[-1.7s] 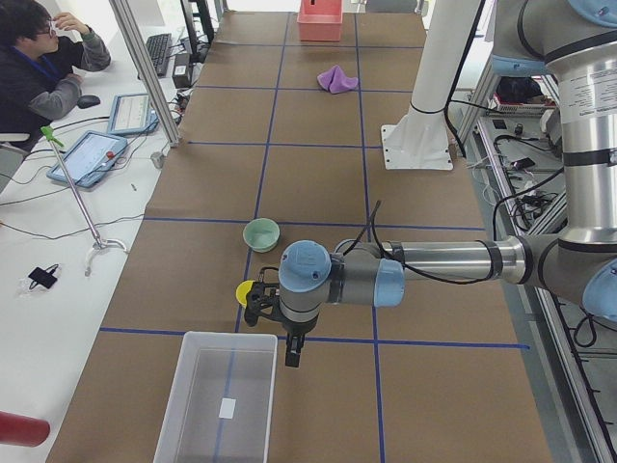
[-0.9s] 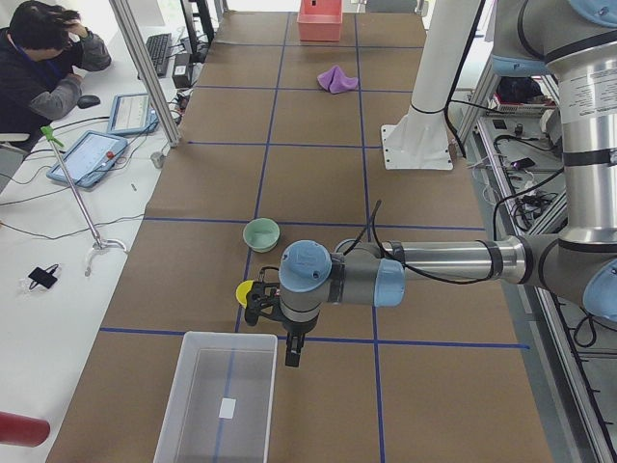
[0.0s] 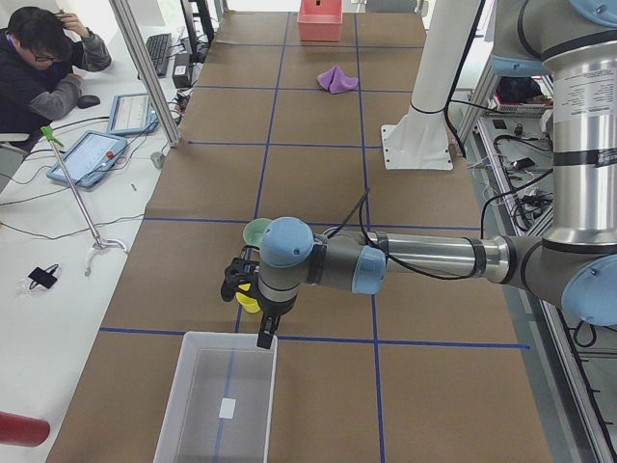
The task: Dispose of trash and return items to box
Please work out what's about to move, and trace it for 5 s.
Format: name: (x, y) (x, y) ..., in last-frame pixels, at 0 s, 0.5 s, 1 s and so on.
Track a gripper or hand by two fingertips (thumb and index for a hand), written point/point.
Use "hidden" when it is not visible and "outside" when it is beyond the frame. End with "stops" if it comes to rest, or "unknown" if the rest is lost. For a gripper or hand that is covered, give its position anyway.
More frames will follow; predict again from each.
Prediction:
yellow cup: (250, 296) (250, 296) (250, 296) (250, 296) (250, 296) (249, 293) (249, 291) (228, 318) (207, 345) (199, 386) (209, 429)
hand on the left: (75, 75)/(82, 79) (75, 75)/(82, 79) (75, 75)/(82, 79) (75, 75)/(82, 79) (73, 78)/(80, 82) (65, 90)/(73, 91) (58, 101)/(66, 100) (58, 98)/(66, 98) (58, 95)/(66, 96) (58, 97)/(65, 98) (58, 105)/(65, 104)
hand on the right: (64, 27)/(55, 16) (62, 26)/(54, 15) (61, 25)/(53, 13) (54, 21)/(43, 8) (50, 26)/(37, 16) (55, 58)/(49, 56) (61, 91)/(62, 97) (60, 89)/(62, 96) (59, 87)/(63, 94) (59, 86)/(64, 93) outside
robot's left gripper: (266, 342)/(277, 307) (237, 312)/(255, 281) (244, 299)/(261, 271) (244, 295)/(260, 270) (240, 295)/(255, 274) (246, 288)/(253, 278) (253, 280)/(253, 279) (238, 283)/(238, 282) (211, 302)/(211, 302) (204, 371)/(204, 370) (221, 417)/(221, 417)

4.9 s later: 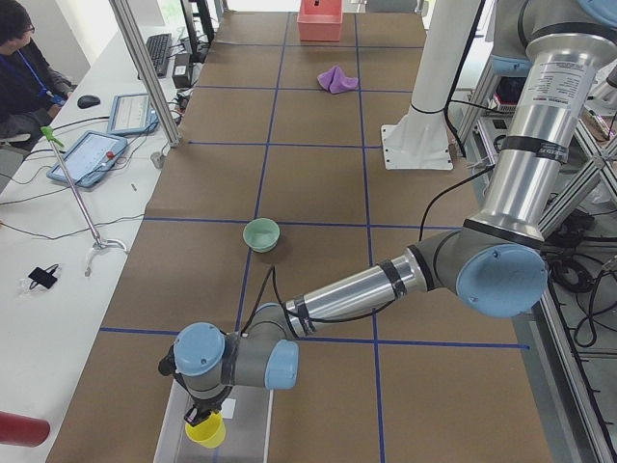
yellow cup: (205, 429) (217, 428) (228, 426) (237, 425) (230, 428) (225, 431) stops
robot's left gripper: (216, 411)/(216, 410) (226, 422)/(226, 421) (224, 421)/(226, 418) (211, 425)/(230, 405) (188, 387)/(213, 360) (188, 301)/(206, 271) (229, 240)/(238, 214) (252, 239)/(260, 216) (252, 254)/(261, 232) (258, 252)/(263, 241) (255, 244)/(255, 243)

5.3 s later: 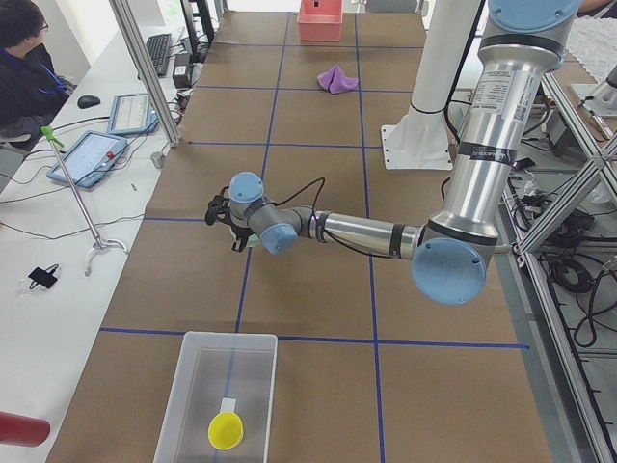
pale green bowl: (259, 231) (236, 286) (218, 340) (217, 384) (219, 381) (221, 379) (222, 376) stops
robot's left gripper: (242, 247)/(243, 246) (219, 291)/(219, 290) (193, 361)/(194, 360) (197, 401)/(198, 399) (206, 387)/(207, 386) (203, 388)/(216, 374) (169, 374)/(195, 343) (188, 331)/(207, 296) (248, 353)/(263, 318) (264, 358)/(276, 322) (264, 358)/(276, 323)
robot's right gripper: (315, 10)/(312, 2) (315, 10)/(312, 2) (315, 10)/(312, 2) (314, 10)/(311, 1) (314, 9)/(311, 1) (314, 9)/(311, 1) (310, 8)/(307, 0) (306, 13)/(304, 5) (305, 20)/(303, 14) (301, 33)/(302, 26) (305, 57)/(308, 48)

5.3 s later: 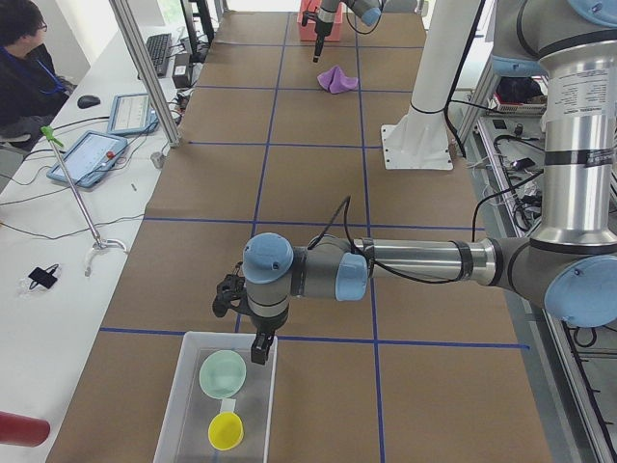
purple cloth: (337, 80) (337, 80) (337, 80) (331, 68) (323, 51) (315, 33) (313, 15) (318, 7) (327, 11) (328, 18) (329, 20)
hand on the left: outside outside outside outside outside (48, 119)/(54, 118) (53, 110)/(60, 110) (58, 100)/(65, 101) (60, 94)/(67, 96) (59, 97)/(67, 96) (58, 99)/(66, 97)
robot's right gripper: (314, 65)/(315, 56) (330, 73)/(330, 62) (335, 75)/(335, 69) (334, 72)/(334, 71) (322, 55)/(322, 55) (314, 26)/(314, 26) outside outside (329, 5)/(329, 5) (317, 3)/outside (293, 7)/outside

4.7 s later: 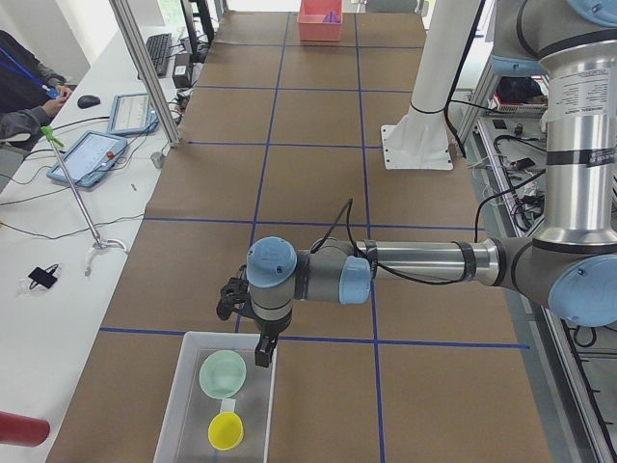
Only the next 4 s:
hand on the right: (57, 88)/(61, 95) (57, 89)/(60, 95) (57, 91)/(60, 96) (56, 91)/(60, 96) (56, 91)/(60, 96) (56, 91)/(59, 96) (56, 91)/(59, 96) (27, 52)/(24, 50) (6, 24)/(0, 16)
robot's left gripper: (266, 360)/(278, 325) (269, 362)/(281, 326) (269, 361)/(281, 325) (269, 361)/(281, 325) (269, 362)/(281, 326) (271, 364)/(282, 328) (275, 367)/(286, 331) stops
robot's right gripper: (305, 2)/outside (297, 13)/(297, 5) (313, 18)/(313, 9) (315, 17)/(314, 8) (316, 16)/(315, 7) stops

